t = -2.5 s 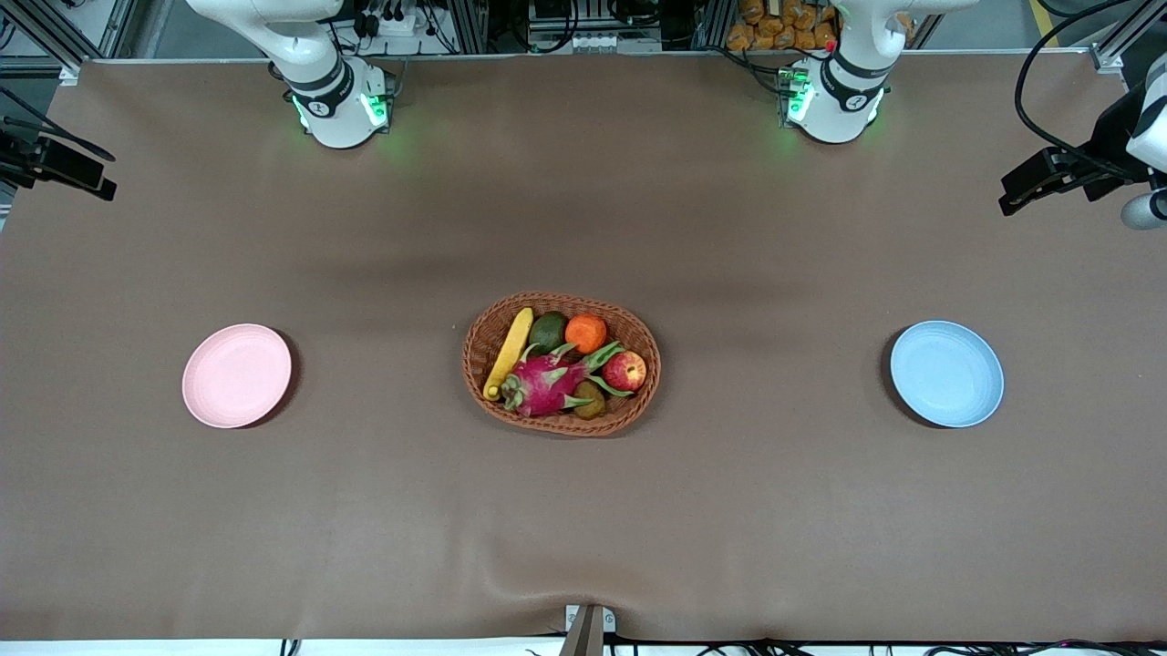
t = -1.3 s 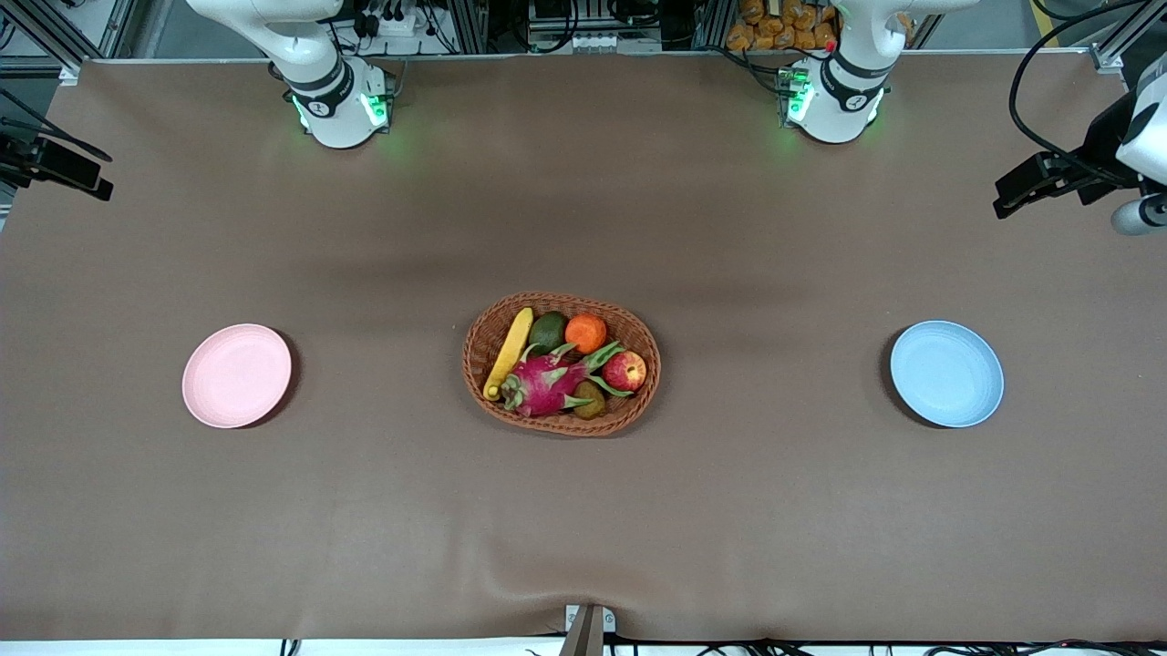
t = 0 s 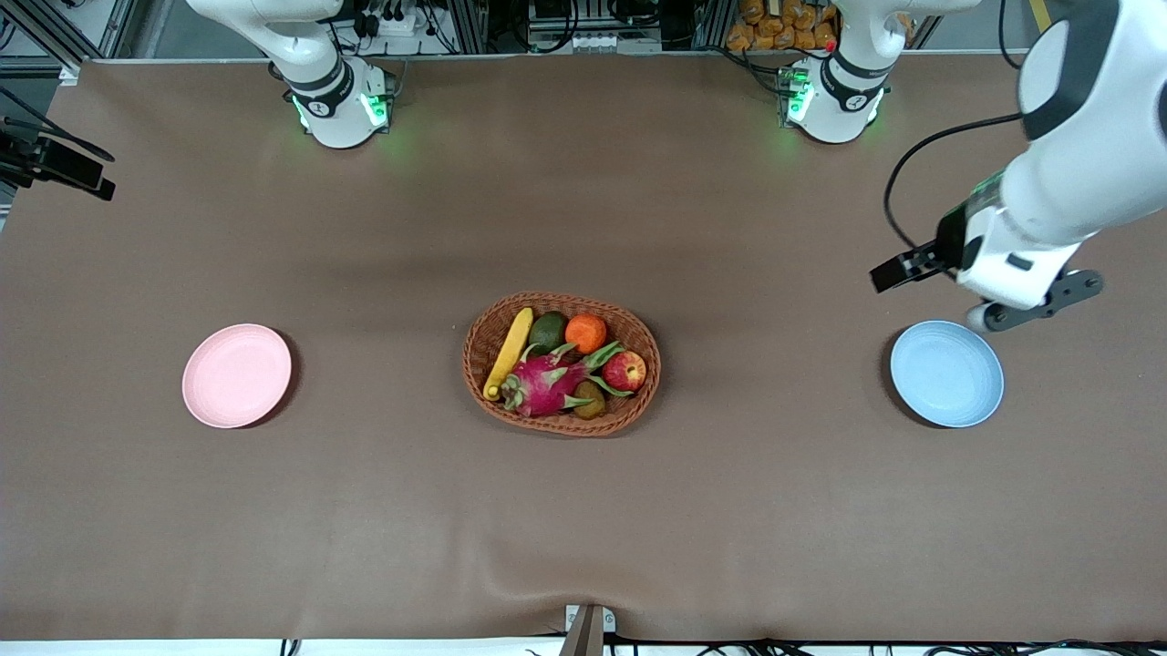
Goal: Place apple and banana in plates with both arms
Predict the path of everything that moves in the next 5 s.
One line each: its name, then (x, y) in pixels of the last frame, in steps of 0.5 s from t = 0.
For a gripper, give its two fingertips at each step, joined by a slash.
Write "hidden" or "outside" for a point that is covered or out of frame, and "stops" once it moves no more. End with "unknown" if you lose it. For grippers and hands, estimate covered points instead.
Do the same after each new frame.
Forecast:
red apple: (624, 372) (624, 372) (624, 372) (624, 372) (624, 372) (624, 372) (624, 372) (624, 372) (624, 372) (625, 373) (684, 358)
robot's left gripper: (878, 286)/(938, 263) (835, 317)/(887, 287) (772, 335)/(820, 303) (684, 361)/(720, 321) (627, 376)/(652, 332) (615, 382)/(635, 338) (612, 387)/(632, 344) (610, 385)/(630, 342) (613, 385)/(632, 343) (617, 388)/(632, 353) (669, 379)/(688, 339)
robot's right gripper: (36, 181)/(110, 193) (41, 182)/(116, 193) (97, 206)/(171, 212) (149, 235)/(220, 235) (218, 250)/(283, 242) (254, 294)/(313, 276) (314, 314)/(367, 280) (360, 356)/(403, 310) (419, 393)/(448, 339) (454, 418)/(467, 363) (468, 421)/(478, 367)

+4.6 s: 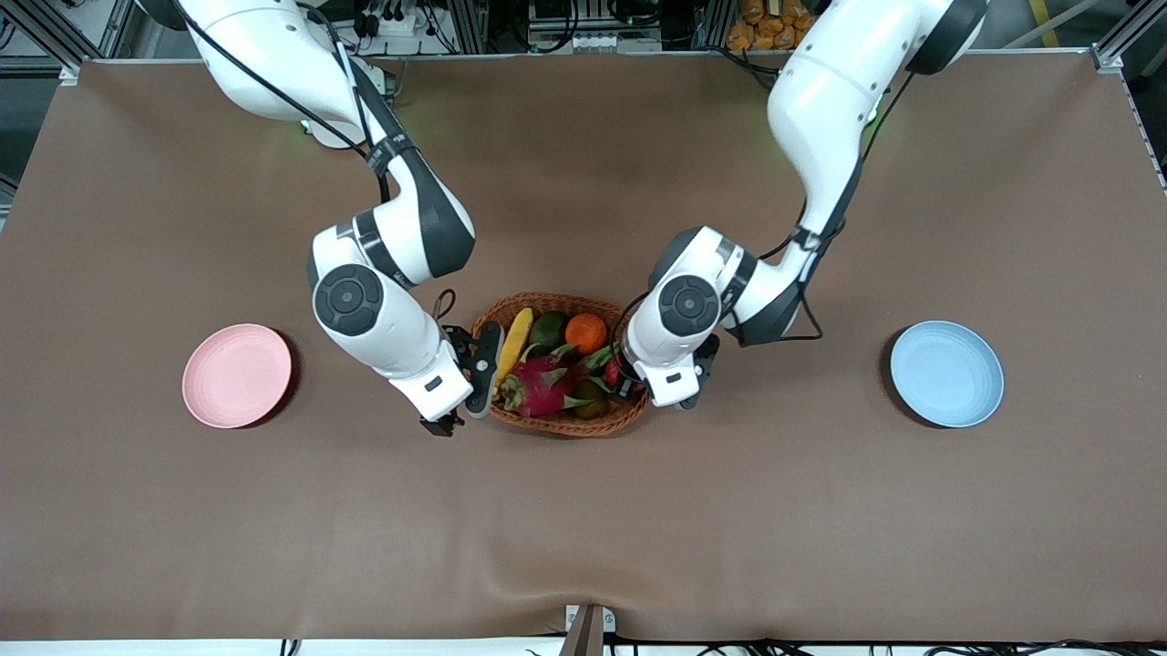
red apple: (625, 374) (710, 357) (853, 356) (935, 360) (943, 380) (945, 389) (959, 384) (962, 378) (956, 374) stops
yellow banana: (509, 352) (509, 352) (509, 352) (508, 352) (505, 353) (503, 354) (502, 355) (471, 356) (421, 357) (358, 355) (270, 350)
robot's left gripper: (619, 389)/(634, 353) (699, 377)/(720, 336) (844, 379)/(875, 343) (921, 375)/(957, 346) (931, 391)/(968, 366) (928, 401)/(962, 380) (947, 394)/(982, 376) (943, 388)/(981, 370) (960, 392)/(1007, 370) (1020, 357)/(1081, 339) (1042, 308)/(1114, 291)
robot's right gripper: (459, 421)/(470, 366) (473, 419)/(482, 366) (490, 420)/(497, 368) (487, 423)/(493, 381) (488, 417)/(492, 388) (491, 408)/(493, 397) (491, 408)/(493, 397) (479, 399)/(481, 388) (444, 392)/(446, 379) (288, 400)/(294, 389) (176, 389)/(183, 379)

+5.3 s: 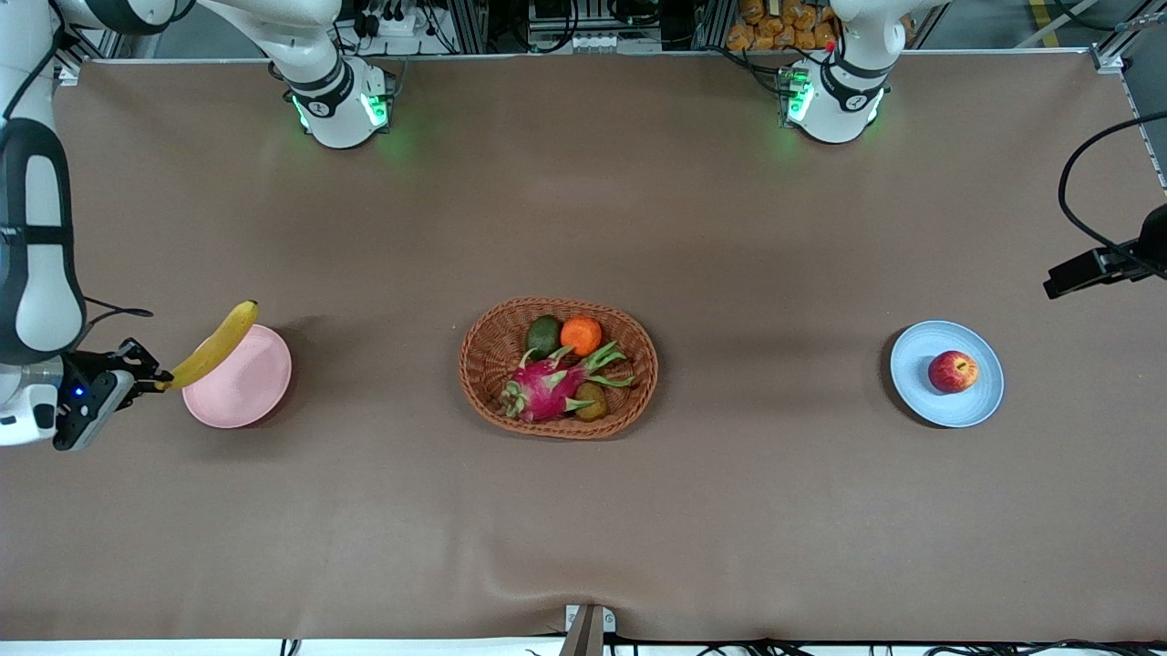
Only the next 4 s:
yellow banana: (215, 346) (224, 368) stops
robot's left gripper: (1051, 291)/(1126, 274) (1055, 272)/(1129, 255) (1052, 252)/(1127, 235) (1041, 217)/(1119, 201) (1035, 213)/(1113, 198) (1035, 214)/(1113, 198) (1045, 210)/(1122, 193) stops
robot's right gripper: (160, 386)/(167, 376) (159, 404)/(178, 377) (128, 399)/(171, 358) (107, 319)/(168, 291) (66, 238)/(136, 220) (74, 200)/(147, 193) (64, 203)/(138, 198) (62, 198)/(135, 199) (49, 195)/(124, 196)

